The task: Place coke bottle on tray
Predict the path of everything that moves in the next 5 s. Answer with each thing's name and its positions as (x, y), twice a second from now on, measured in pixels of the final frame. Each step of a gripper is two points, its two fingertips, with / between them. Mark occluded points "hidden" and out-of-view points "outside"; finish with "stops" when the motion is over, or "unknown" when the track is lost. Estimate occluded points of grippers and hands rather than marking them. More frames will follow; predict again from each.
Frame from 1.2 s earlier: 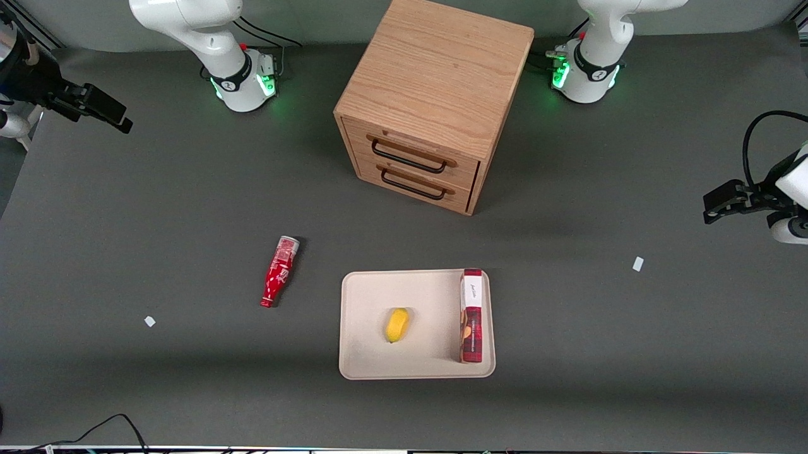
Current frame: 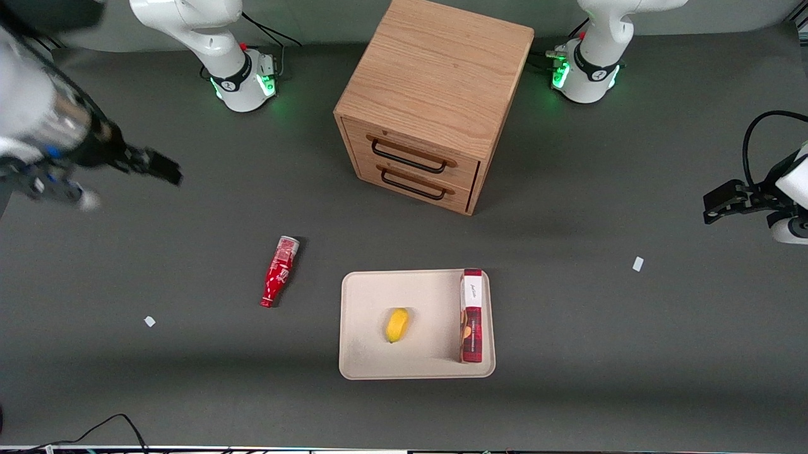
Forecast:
red coke bottle: (280, 270) (280, 270) (280, 270) (280, 271) (269, 275) (258, 285) (311, 310) (355, 328) (364, 325) (372, 326) (375, 327)
gripper: (134, 170)/(179, 181) (238, 257)/(271, 275) (267, 264)/(295, 279) (277, 264)/(295, 273) (269, 269)/(287, 276) (239, 278)/(263, 279) (322, 315)/(343, 315) (354, 322)/(371, 326) (359, 318)/(376, 323) (351, 317)/(380, 325) (348, 321)/(378, 329)

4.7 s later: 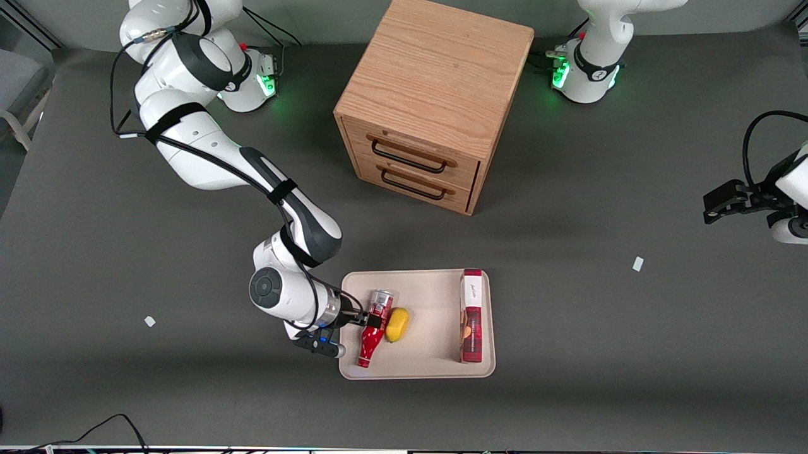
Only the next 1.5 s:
gripper: (351, 317)/(380, 325) (334, 317)/(366, 325) (214, 237)/(259, 246) (77, 140)/(127, 151)

